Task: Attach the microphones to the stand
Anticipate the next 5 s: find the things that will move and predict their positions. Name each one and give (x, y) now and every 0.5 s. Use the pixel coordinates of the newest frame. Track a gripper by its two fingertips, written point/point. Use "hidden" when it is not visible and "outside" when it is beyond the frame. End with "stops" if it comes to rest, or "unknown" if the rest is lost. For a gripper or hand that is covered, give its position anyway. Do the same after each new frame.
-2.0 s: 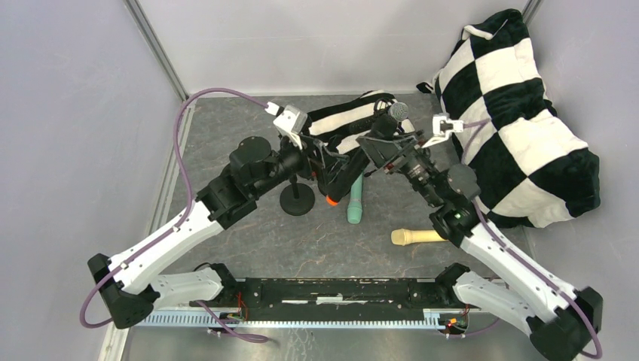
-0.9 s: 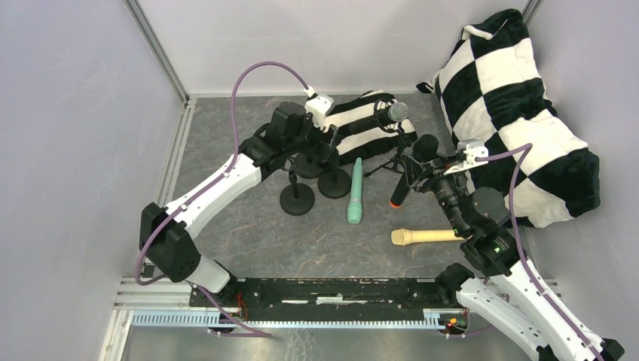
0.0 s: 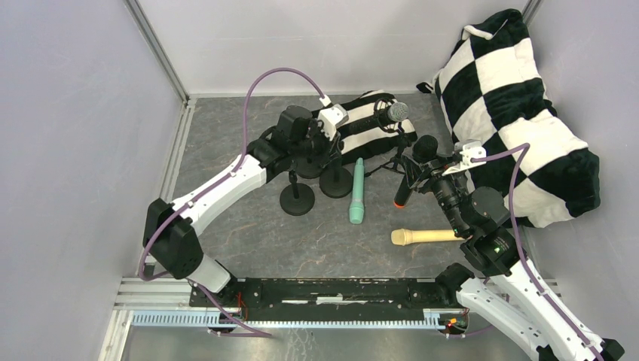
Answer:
black microphone with orange end: (413, 172) (412, 172) (407, 171) (391, 165) (374, 156) (357, 148) (345, 155) (346, 155) (347, 164) stops
black round-base microphone stand: (336, 170) (345, 194) stops
robot's left gripper: (338, 151)/(341, 154) (350, 171)/(352, 174) (335, 174)/(349, 194) (337, 170)/(351, 189) (337, 167)/(350, 187) (337, 163)/(352, 184) (343, 172)/(350, 181) (347, 174)/(352, 180) (347, 174)/(352, 180) (343, 165)/(358, 187) (339, 171)/(354, 193)
robot's right gripper: (404, 153)/(419, 149) (402, 153)/(417, 149) (396, 155)/(411, 150) (374, 154)/(387, 145) (359, 153)/(370, 139) (345, 145)/(353, 129) (338, 156)/(344, 140) (338, 157)/(344, 142) (337, 168)/(343, 153) (337, 169)/(343, 153) (336, 166)/(351, 134)

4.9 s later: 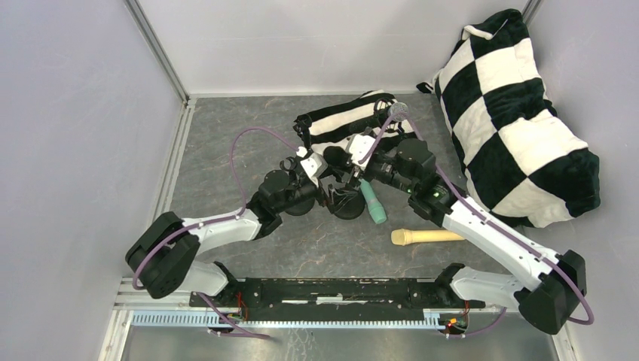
black microphone with orange end: (350, 162) (350, 162) (350, 162) (350, 162) (350, 162) (347, 165) (360, 166) (404, 149) (449, 131) (444, 120) (437, 115)
black round-base microphone stand: (345, 192) (345, 192) (345, 192) (345, 192) (345, 192) (343, 195) (354, 194) (400, 180) (437, 168) (427, 157) (419, 151)
robot's left gripper: (342, 169)/(356, 192) (329, 174)/(345, 195) (305, 182)/(327, 194) (287, 182)/(313, 190) (282, 180)/(309, 189) (282, 180)/(308, 191) stops
robot's right gripper: (333, 168)/(346, 140) (362, 168)/(385, 142) (367, 195)/(387, 179) (353, 200)/(369, 187) (341, 187)/(355, 175) (340, 180)/(345, 176) (339, 187)/(344, 181) (400, 165)/(408, 163) (439, 148)/(447, 148) (430, 133)/(437, 133) (420, 133)/(427, 133)

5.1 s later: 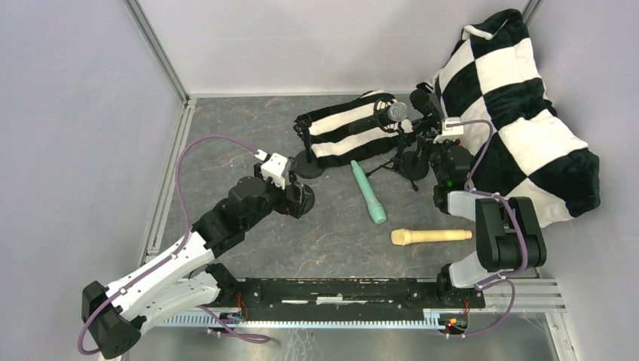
mint green microphone: (369, 193) (369, 193) (369, 193) (369, 193) (369, 193) (369, 193) (366, 194) (350, 191) (335, 189) (335, 193) (337, 195)
robot's left gripper: (284, 181)/(309, 194) (284, 181)/(309, 194) (281, 181)/(307, 191) (268, 183)/(296, 185) (260, 184)/(288, 183) (257, 186)/(285, 185) (257, 186)/(286, 185) (255, 170)/(285, 172) (259, 149)/(290, 162) (287, 159)/(307, 182) (305, 184)/(316, 210)
robot's right gripper: (420, 134)/(426, 133) (424, 130)/(442, 130) (431, 153)/(448, 156) (404, 185)/(422, 187) (369, 211)/(386, 206) (361, 197)/(376, 191) (364, 196)/(370, 193) (361, 193)/(368, 187) (351, 188)/(355, 177) (333, 200)/(333, 190) (332, 195)/(330, 188)

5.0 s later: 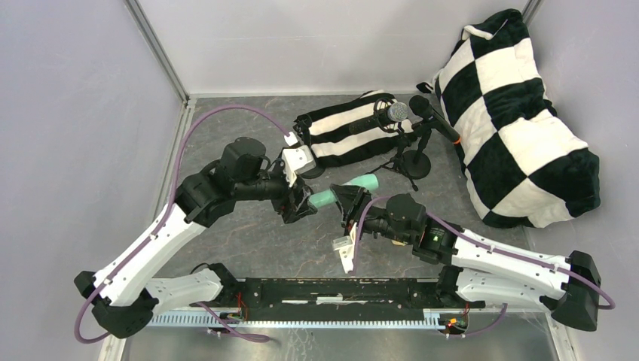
mint green microphone: (336, 194) (325, 190) (324, 189) (315, 170) (305, 159) (300, 154) (303, 151) (308, 151) (314, 154) (315, 155) (341, 157)
robot's left gripper: (305, 184)/(317, 210) (310, 190)/(319, 209) (314, 196)/(318, 207) (305, 177)/(312, 187) (297, 166)/(306, 174) (293, 164)/(303, 171) (296, 161)/(306, 168) (306, 163)/(315, 170) (311, 166)/(319, 173) (310, 164)/(319, 172) (281, 166)/(307, 175)
robot's right gripper: (332, 195)/(330, 188) (324, 189)/(322, 183) (325, 190)/(322, 182) (339, 199)/(345, 180) (338, 194)/(359, 169) (352, 192)/(378, 174) (329, 170)/(350, 159) (322, 143)/(333, 142) (314, 130)/(319, 131) (309, 133)/(312, 134) (337, 138)/(344, 137)

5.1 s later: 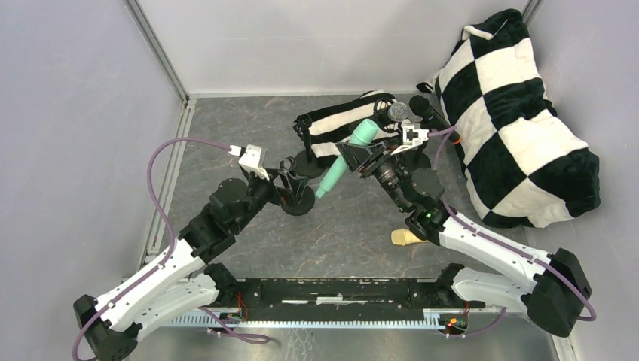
mint green microphone: (347, 158) (352, 169) (352, 180) (352, 178) (352, 173) (352, 169) (338, 172) (328, 177) (319, 179) stops
black round-base microphone stand: (296, 189) (296, 189) (296, 189) (303, 196) (312, 205) (321, 214) stops
robot's left gripper: (280, 170)/(306, 177) (276, 182)/(301, 186) (286, 178)/(304, 183) (297, 165)/(306, 168) (309, 166)/(316, 170) (329, 190)/(335, 195) (334, 194)/(339, 199) stops
robot's right gripper: (338, 143)/(346, 141) (338, 160)/(348, 152) (337, 175)/(346, 165) (339, 178)/(347, 169) (343, 177)/(352, 167) (337, 172)/(345, 157) (319, 178)/(323, 160) (311, 184)/(313, 166) (306, 186)/(308, 169) (306, 187)/(309, 171) (310, 184)/(314, 169)

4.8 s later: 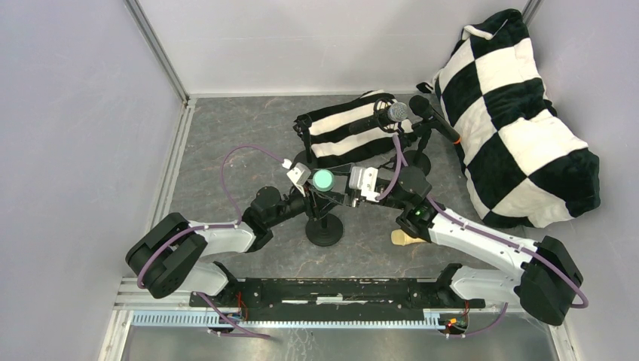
mint green microphone: (323, 183) (321, 176) (322, 171) (321, 171) (319, 172) (318, 173) (316, 174) (315, 178) (315, 180) (317, 185) (331, 171)
robot's right gripper: (311, 186)/(314, 171) (310, 178)/(314, 163) (313, 174)/(318, 161) (311, 174)/(317, 162) (310, 176)/(316, 163) (309, 178)/(314, 166) (308, 178)/(314, 166) (309, 181)/(314, 170) (310, 184)/(315, 172) (321, 204)/(330, 176) (349, 201)/(367, 175)

